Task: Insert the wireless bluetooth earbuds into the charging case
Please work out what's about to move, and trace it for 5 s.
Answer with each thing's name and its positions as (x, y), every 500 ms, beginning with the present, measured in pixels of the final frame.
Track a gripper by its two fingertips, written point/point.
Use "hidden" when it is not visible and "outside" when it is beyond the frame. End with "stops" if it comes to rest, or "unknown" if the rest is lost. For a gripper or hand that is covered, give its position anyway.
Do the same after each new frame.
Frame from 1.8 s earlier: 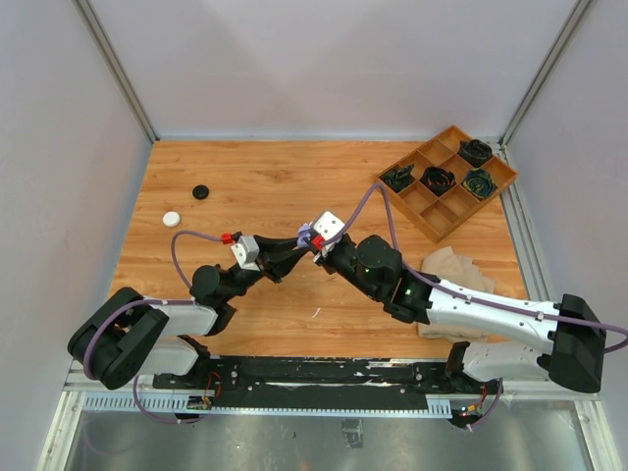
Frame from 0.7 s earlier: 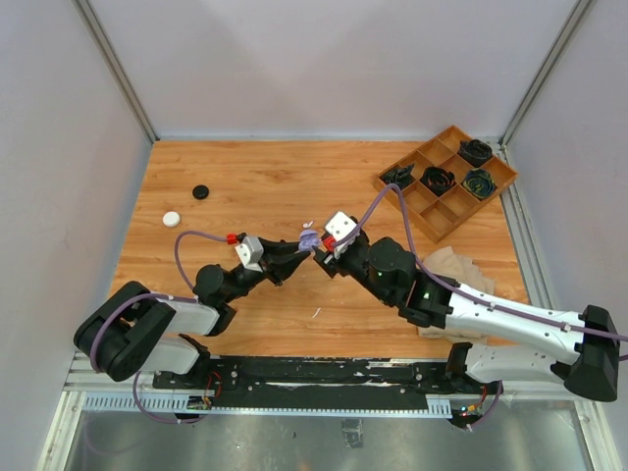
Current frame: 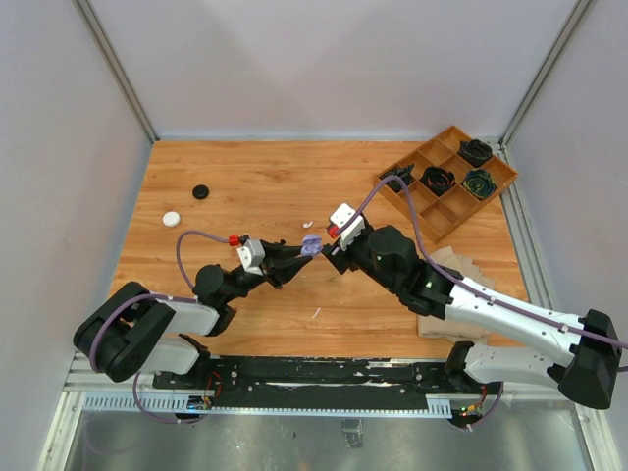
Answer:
purple charging case: (311, 245) (311, 246) (313, 249) (315, 254) (319, 261) (321, 265) (321, 261) (317, 254) (325, 226) (338, 223) (348, 227)
robot's left gripper: (308, 248)/(311, 255) (308, 248)/(311, 255) (310, 252)/(313, 259) (312, 257)/(315, 264) (315, 263)/(317, 271) (317, 268)/(319, 276) (317, 262)/(319, 269) (313, 253)/(316, 260) (320, 227)/(324, 232) (333, 226)/(337, 227) (347, 229)/(351, 229)
robot's right gripper: (324, 244)/(342, 225) (319, 250)/(336, 230) (316, 254)/(333, 232) (318, 256)/(337, 229) (326, 273)/(339, 236) (320, 286)/(326, 247) (320, 289)/(323, 250) (320, 288)/(323, 250) (331, 272)/(347, 236) (364, 257)/(397, 236) (381, 249)/(418, 237)

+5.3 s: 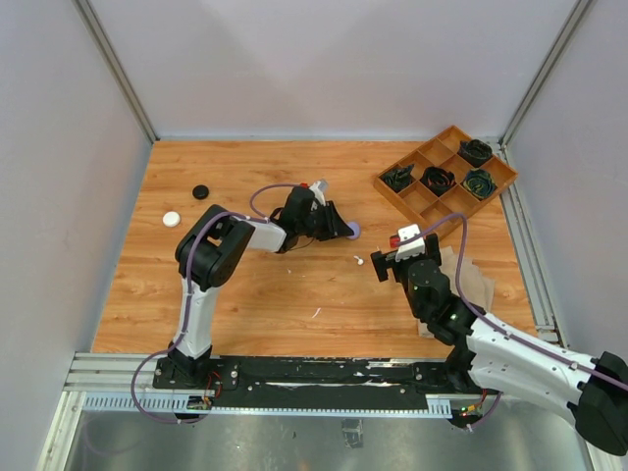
robot's left gripper: (348, 234)/(353, 233) (336, 231)/(357, 226) (306, 222)/(334, 220) (254, 207)/(285, 202) (192, 182)/(223, 173) (182, 184)/(212, 185) (191, 183)/(215, 186) (197, 192)/(216, 194) (202, 195)/(217, 195) (216, 209)/(231, 207) (258, 212)/(274, 214)
robot's right gripper: (381, 250)/(418, 238) (380, 250)/(417, 238) (381, 249)/(417, 237) (381, 249)/(417, 237) (377, 251)/(413, 237) (373, 254)/(408, 239) (373, 254)/(408, 238) (373, 254)/(407, 239) (372, 256)/(406, 240) (366, 257)/(399, 239) (360, 260)/(392, 241)

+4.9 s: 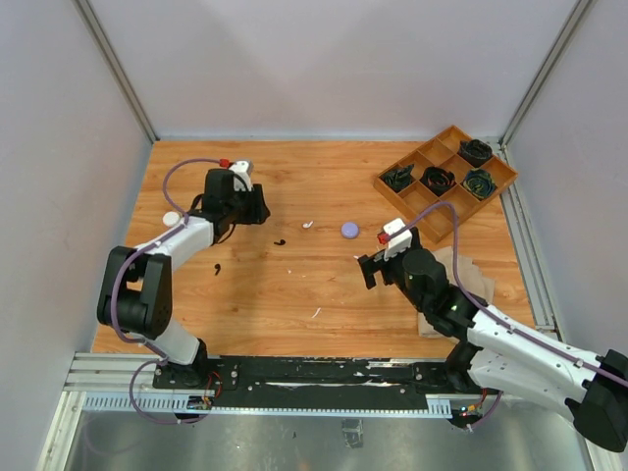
black charging case: hidden hidden (303, 238) (314, 244) (317, 246) (316, 246) (315, 248) (325, 245) (333, 248) (332, 257) (335, 257)
robot's left gripper: (253, 211)/(269, 212) (279, 216)/(294, 224) (302, 231)/(313, 247) (315, 236)/(324, 254) (318, 234)/(327, 254) (317, 234)/(327, 254) (316, 237)/(325, 257) (313, 234)/(327, 262) (317, 229)/(327, 257) (330, 244)/(332, 263) (332, 255)/(332, 262)
robot's right gripper: (361, 259)/(393, 240) (352, 259)/(384, 240) (338, 256)/(368, 238) (324, 248)/(346, 235) (320, 248)/(333, 239) (317, 250)/(326, 243) (315, 254)/(319, 250) (330, 247)/(334, 242) (337, 253)/(339, 247) (336, 264)/(337, 257) (337, 262)/(338, 256)

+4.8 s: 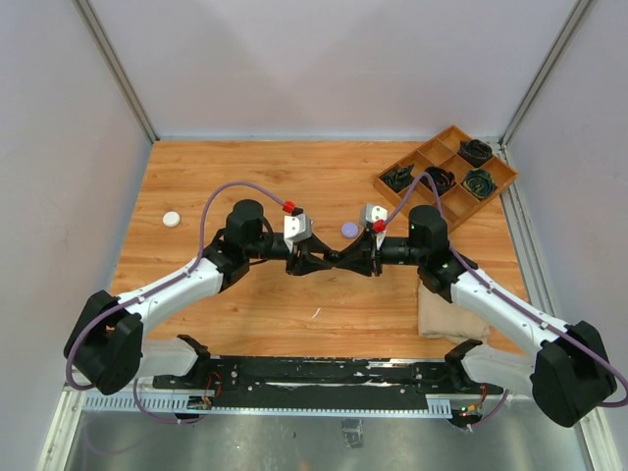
black charging case: (333, 258) (337, 256) (337, 254) (337, 252) (337, 250) (337, 249) (338, 249) (344, 252) (350, 255) stops
robot's left gripper: (331, 253)/(332, 266) (333, 254)/(333, 261) (334, 249)/(334, 256) (333, 249)/(334, 256) (330, 235)/(334, 257) (327, 228)/(335, 252) (322, 217)/(333, 241) (309, 213)/(328, 233) (270, 230)/(299, 235) (271, 232)/(298, 236) (275, 237)/(299, 239)
robot's right gripper: (336, 263)/(337, 256) (337, 265)/(338, 253) (335, 263)/(337, 251) (335, 259)/(336, 252) (336, 259)/(337, 252) (336, 259)/(337, 252) (336, 261)/(337, 253) (341, 263)/(343, 255) (348, 267)/(351, 261) (349, 262)/(352, 256) (349, 262)/(353, 256)

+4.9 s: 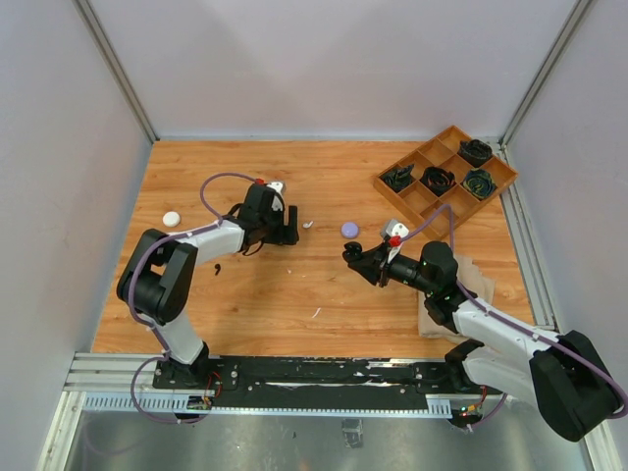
black charging case: (352, 252) (353, 251) (354, 249) (354, 249) (354, 250) (355, 251) (355, 251) (355, 251) (352, 250) (348, 244) (344, 238)
robot's left gripper: (274, 235)/(298, 237) (278, 241)/(300, 242) (278, 249)/(298, 249) (276, 238)/(292, 239) (276, 238)/(288, 239) (279, 243)/(287, 245) (280, 243)/(286, 245) (281, 243)/(285, 244) (287, 227)/(291, 228) (300, 212)/(304, 213) (310, 220)/(312, 223)
robot's right gripper: (349, 262)/(353, 257) (350, 261)/(354, 255) (351, 260)/(355, 254) (351, 260)/(355, 255) (351, 261)/(355, 256) (351, 262)/(355, 256) (352, 262)/(356, 256) (352, 262)/(356, 257) (350, 261)/(354, 255) (345, 251)/(348, 244) (338, 244)/(341, 237)

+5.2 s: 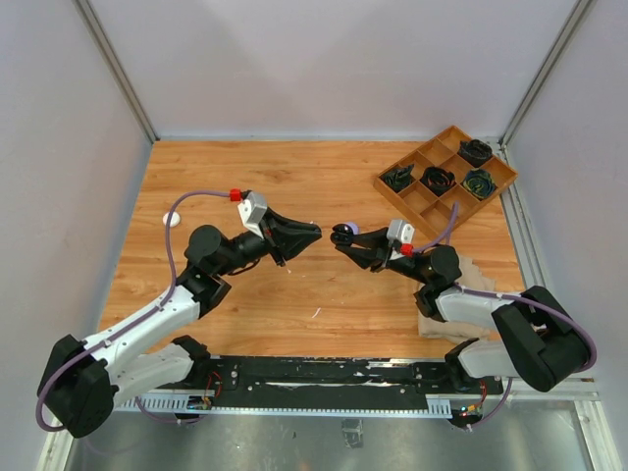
black charging case: (342, 235) (343, 235) (343, 235) (343, 234) (343, 233) (344, 236) (346, 244) (349, 252) stops
robot's left gripper: (319, 229)/(320, 232) (333, 232)/(335, 236) (338, 232)/(340, 236) (340, 231)/(341, 235) (337, 228)/(343, 239) (320, 219)/(336, 237) (283, 226)/(308, 232) (233, 246)/(260, 240) (213, 263)/(231, 255) (211, 270)/(223, 262) (225, 266)/(228, 264)
robot's right gripper: (337, 244)/(340, 236) (336, 245)/(338, 237) (336, 245)/(339, 237) (336, 245)/(339, 237) (337, 243)/(340, 236) (338, 244)/(341, 236) (343, 251)/(346, 243) (346, 261)/(350, 254) stops

